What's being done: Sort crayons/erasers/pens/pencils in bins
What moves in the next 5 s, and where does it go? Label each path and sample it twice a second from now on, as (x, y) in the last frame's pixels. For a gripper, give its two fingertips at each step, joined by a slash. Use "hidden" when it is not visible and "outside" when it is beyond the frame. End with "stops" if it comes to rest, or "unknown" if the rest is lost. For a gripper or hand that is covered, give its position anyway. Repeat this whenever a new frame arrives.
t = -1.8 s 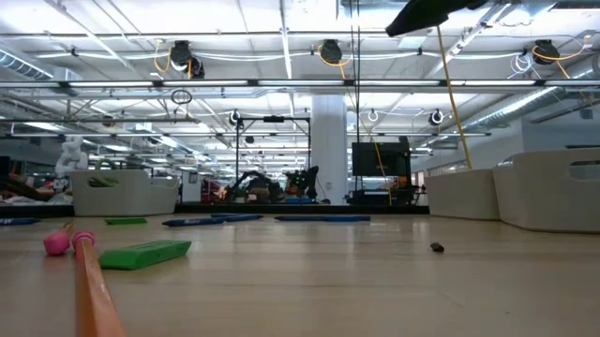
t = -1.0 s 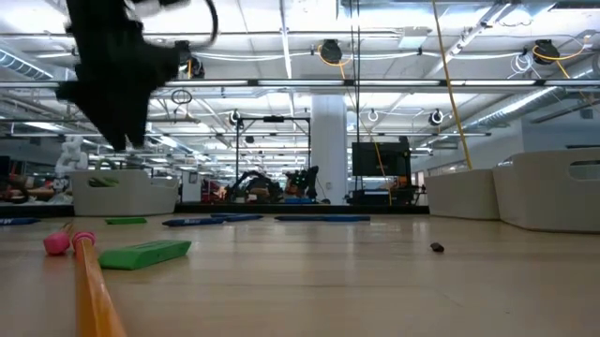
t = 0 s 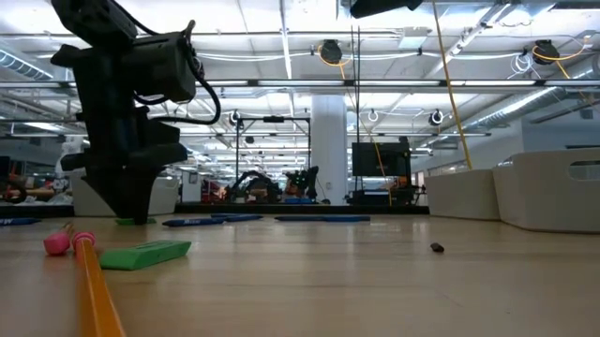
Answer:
green eraser: (135, 221) (128, 218) (135, 96) hidden hidden hidden hidden hidden hidden hidden hidden
green eraser: (145, 254) (145, 254) (145, 254) (145, 254) (145, 254) (145, 254) (145, 254) (145, 254) (148, 254) (148, 254) (190, 220)
robot's left gripper: (119, 233)/(131, 236) (123, 217)/(128, 218) (129, 102)/(134, 100) outside outside outside (101, 14)/outside (175, 207)/(221, 199) (124, 222)/(169, 222) (128, 276)/(177, 277) (163, 258)/(173, 259)
robot's right gripper: outside/(357, 15) outside outside outside outside outside outside outside outside outside outside

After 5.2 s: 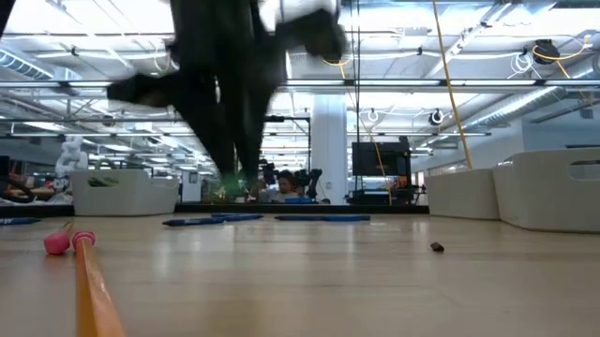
blue eraser: (341, 219) (341, 219) (341, 219) (341, 219) (341, 219) (341, 219) (341, 219) (341, 219) (343, 219) (344, 215) (335, 152)
robot's left gripper: (219, 182)/(233, 179) outside outside outside outside outside outside outside (246, 1)/outside (218, 7)/outside outside
robot's right gripper: outside outside outside outside (378, 85)/(374, 98) (342, 170)/(343, 173) (348, 214)/(346, 213) (334, 219)/(332, 216) (350, 224)/(345, 221) (358, 227)/(354, 225) (355, 221)/(352, 219)

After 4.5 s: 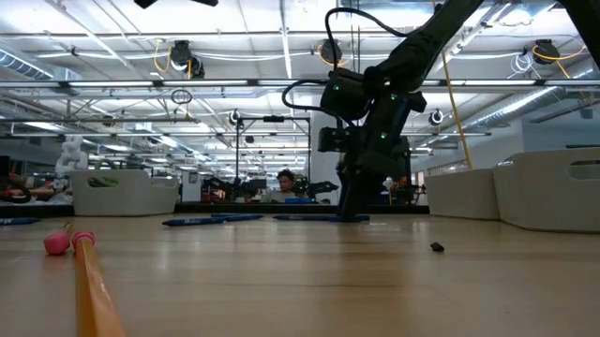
blue eraser: (345, 219) (336, 156) (326, 93) (322, 81) (321, 80) (306, 74) hidden hidden hidden hidden hidden
robot's left gripper: (219, 6)/outside outside (211, 61)/(226, 21) (296, 88)/(312, 48) (317, 88)/(327, 63) (308, 75)/(309, 72) outside outside outside (112, 80)/(138, 58) (29, 216)/(66, 212)
robot's right gripper: (358, 227)/(354, 225) (354, 223)/(351, 222) (327, 93)/(324, 93) (321, 79)/(320, 80) (320, 78)/(318, 78) (323, 48)/(320, 54) (330, 14)/(328, 28) (327, 35)/(324, 42) (341, 49)/(330, 50) (349, 28)/(338, 33) (355, 10)/(344, 20)

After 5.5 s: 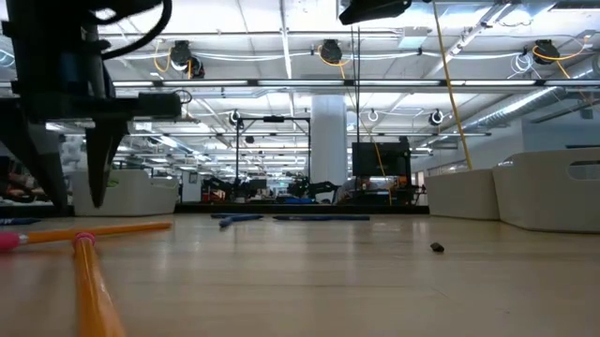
orange pencil with pink cap: (79, 233) (76, 233) (77, 233) (81, 232) (85, 231) (84, 231) (83, 231) (82, 230) (88, 230) (101, 230) (161, 231)
blue crayon: (226, 222) (265, 223) (299, 222) (325, 222) (352, 222) (372, 222) (390, 222) (406, 222) (419, 222) (430, 222) (438, 221)
robot's left gripper: (69, 209)/(100, 206) (133, 200)/(157, 199) (132, 231)/(149, 233) (129, 239)/(137, 240) (168, 159)/(171, 159) (212, 111)/(214, 110) (176, 190)/(198, 190) (161, 216)/(177, 216) (169, 228)/(182, 228) (201, 228)/(203, 228) (296, 126)/(296, 126)
robot's right gripper: (354, 8)/(344, 21) (352, 13)/(343, 25) (360, 25)/(350, 36) (362, 15)/(351, 28) (354, 3)/(346, 23) outside/(331, 27) (328, 3)/(333, 31) outside/(338, 33) outside/(343, 20) outside/(371, 1) (429, 63)/(424, 85)

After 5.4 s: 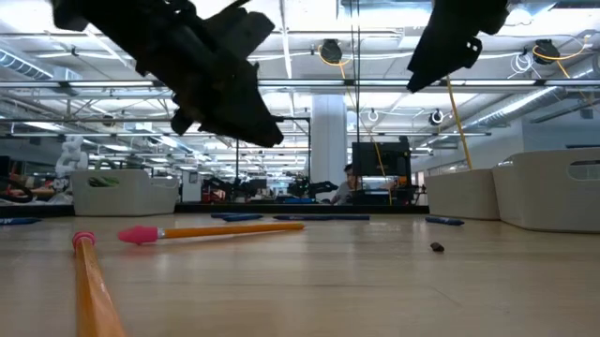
orange pencil with pink cap: (208, 231) (213, 232) (222, 222) (244, 170) (258, 139) hidden hidden (339, 3) (398, 44) (485, 119) (498, 157)
robot's left gripper: (275, 142)/(282, 139) (287, 192)/(310, 187) (278, 244)/(289, 245) (293, 231)/(295, 231) (333, 72)/(334, 71) outside outside outside outside outside outside
robot's right gripper: (414, 73)/(413, 89) (408, 100)/(410, 117) (408, 95)/(409, 117) (396, 48)/(394, 70) (371, 61)/(376, 77) outside outside outside (383, 32)/(383, 33) (479, 125)/(479, 124) (496, 164)/(497, 164)

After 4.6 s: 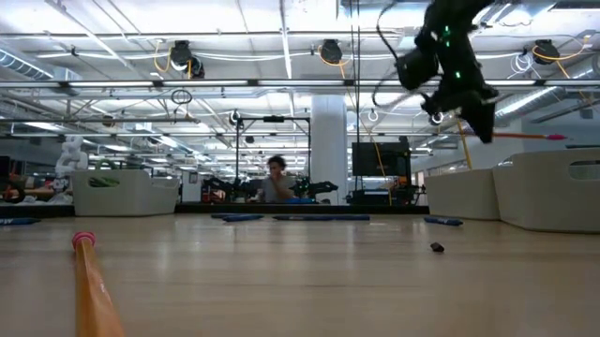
orange pencil with pink cap: (502, 135) (497, 163) hidden hidden hidden hidden hidden hidden hidden hidden hidden
orange pencil with pink cap: (94, 291) (94, 291) (94, 291) (94, 291) (94, 291) (88, 291) (78, 291) (186, 291) (274, 71) hidden hidden
robot's left gripper: outside outside outside (208, 37)/(210, 19) (210, 76)/(158, 53) (133, 200)/(83, 198) (116, 247)/(70, 253) (92, 268)/(83, 269) (168, 144)/(163, 144) outside outside
robot's right gripper: (491, 136)/(492, 136) (492, 165)/(493, 165) (478, 168)/(484, 164) (392, 100)/(400, 106) (369, 20)/(361, 34) outside outside outside outside outside outside

